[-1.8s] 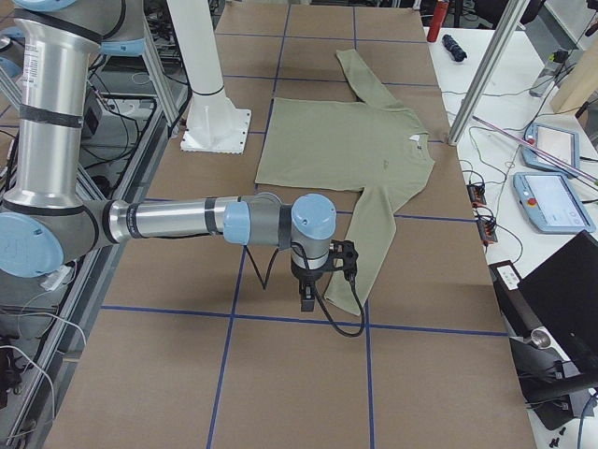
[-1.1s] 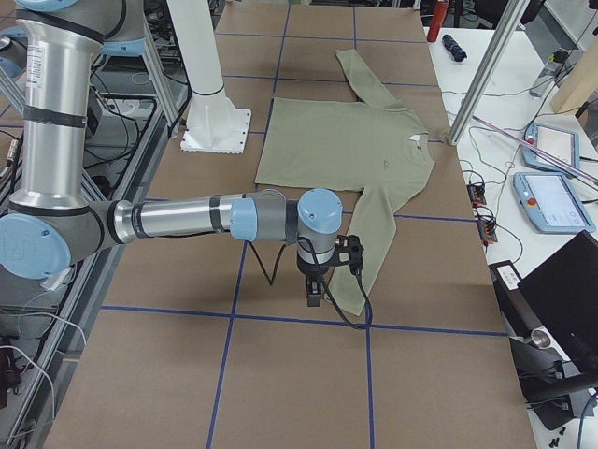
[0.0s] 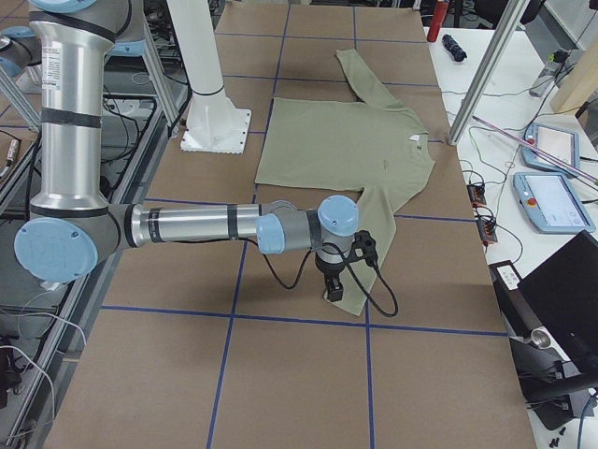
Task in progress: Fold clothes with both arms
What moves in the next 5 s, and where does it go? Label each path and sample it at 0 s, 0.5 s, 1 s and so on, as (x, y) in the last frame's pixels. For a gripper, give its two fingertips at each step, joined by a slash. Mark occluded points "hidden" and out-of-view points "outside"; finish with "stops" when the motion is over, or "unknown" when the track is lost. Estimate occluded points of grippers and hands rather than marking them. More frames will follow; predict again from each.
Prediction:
robot's right gripper: (323, 267)/(331, 296) (340, 284)/(350, 313) (345, 283)/(354, 311) (345, 286)/(353, 312) (343, 287)/(350, 313) (341, 290)/(348, 317) (339, 288)/(346, 315) (336, 290)/(343, 316) (335, 295)/(340, 316) (338, 298)/(340, 308) (341, 295)/(342, 297)

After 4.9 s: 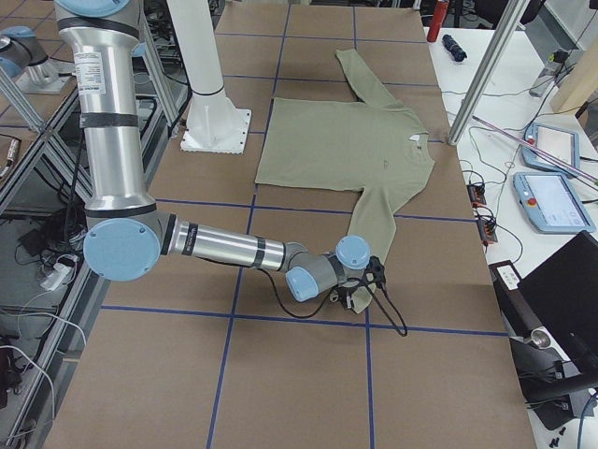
olive green long-sleeve shirt: (351, 155) (351, 153) (351, 150) (350, 147) (349, 143) stops
robot's left gripper: outside outside outside outside outside outside outside outside outside outside/(354, 5) (354, 20)/(353, 28)
robot's right gripper: (341, 296)/(341, 298) (347, 278)/(347, 279) (366, 231)/(366, 232) (374, 154)/(374, 155) (363, 106)/(363, 107) (350, 109)/(351, 110) (349, 103)/(349, 104) (344, 95)/(346, 99) (340, 85)/(346, 98) (344, 88)/(349, 102) (358, 107)/(359, 123)

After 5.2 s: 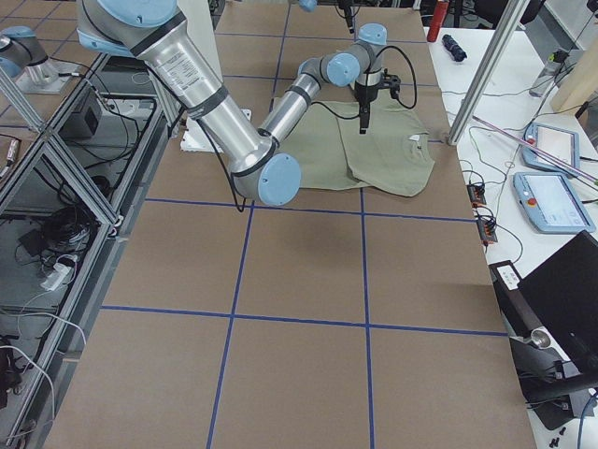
robot's left gripper: (351, 25)/(352, 33) (343, 37)/(345, 45) (346, 42)/(348, 51) (346, 44)/(349, 52) (345, 45)/(348, 54) (345, 46)/(347, 55) (344, 46)/(347, 55) (345, 48)/(347, 55) (344, 49)/(346, 56) stops
robot's right gripper: (361, 117)/(362, 134) (355, 136)/(357, 153) stops

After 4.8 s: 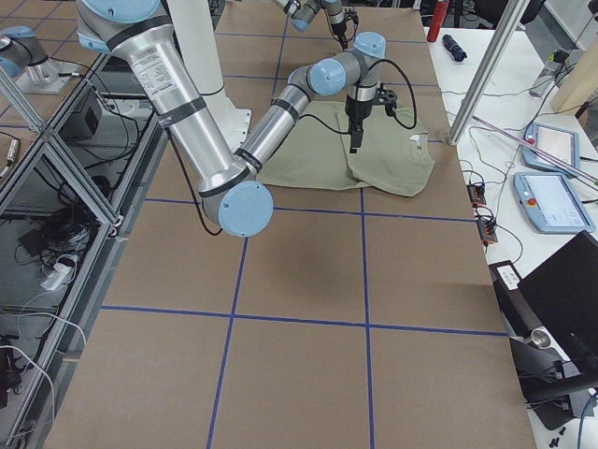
robot's left gripper: (345, 53)/(346, 54) (345, 54)/(345, 54) (360, 57)/(360, 57) (373, 61)/(374, 61) (377, 87)/(378, 87) (356, 120)/(357, 121) (349, 135)/(349, 135) (346, 143)/(346, 143) (335, 147)/(337, 150) (336, 140)/(341, 146) (339, 111)/(341, 119)
robot's right gripper: (351, 134)/(353, 152) (349, 136)/(351, 155) (343, 146)/(343, 165) (340, 167)/(341, 187) (337, 186)/(339, 207) (337, 190)/(337, 211) (337, 191)/(337, 212) (337, 191)/(338, 212) (338, 189)/(338, 211) (339, 185)/(341, 207) (337, 173)/(339, 194)

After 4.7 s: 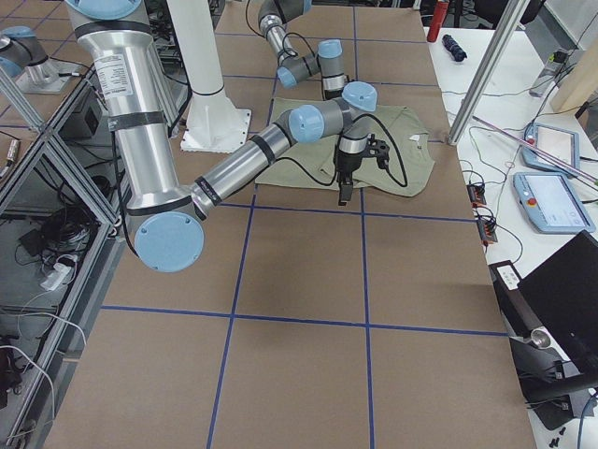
robot's left gripper: (338, 133)/(342, 140) (340, 100)/(340, 108) (336, 73)/(332, 82) (333, 66)/(329, 75) (332, 64)/(328, 73) (332, 64)/(328, 73) (332, 64)/(328, 73) (332, 64)/(328, 73) (332, 65)/(327, 73) (324, 69)/(322, 78) (292, 89)/(292, 98)
robot's right gripper: (340, 183)/(342, 204) (334, 166)/(334, 187) (307, 148)/(304, 167) (275, 154)/(271, 171) (264, 168)/(259, 185) (262, 172)/(257, 188) (261, 176)/(257, 189) (260, 178)/(257, 187) (259, 180)/(259, 181) (260, 171)/(259, 172) (262, 166)/(261, 167)

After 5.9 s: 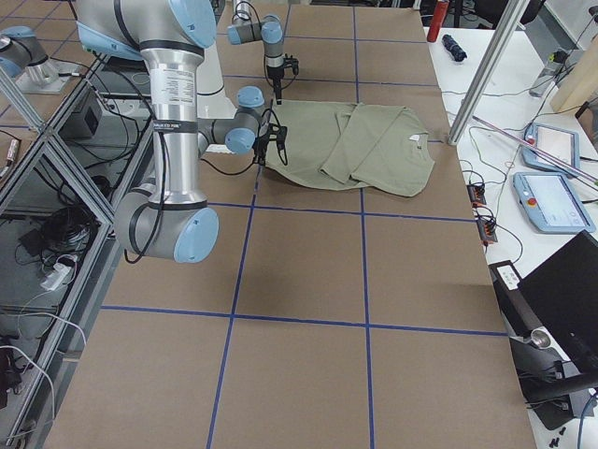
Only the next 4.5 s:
olive green long-sleeve shirt: (348, 146) (348, 146) (348, 146) (348, 146) (348, 146) (346, 145) (338, 143) (329, 141) (325, 140) (333, 141)
robot's left gripper: (278, 94)/(279, 104) (277, 94)/(278, 104) (276, 97)/(277, 105) (275, 98)/(276, 105) (275, 101)/(275, 104) (275, 99)/(275, 99) (270, 89)/(270, 89) (251, 73)/(251, 73) (251, 72)/(251, 73) (289, 67)/(289, 67)
robot's right gripper: (263, 164)/(263, 165) (263, 164)/(263, 165) (264, 164)/(264, 165) (265, 163)/(264, 164) (265, 163)/(265, 164) (266, 163)/(266, 164) (260, 161)/(259, 162) (239, 154)/(238, 155) (251, 148)/(251, 149) (294, 143)/(294, 144)

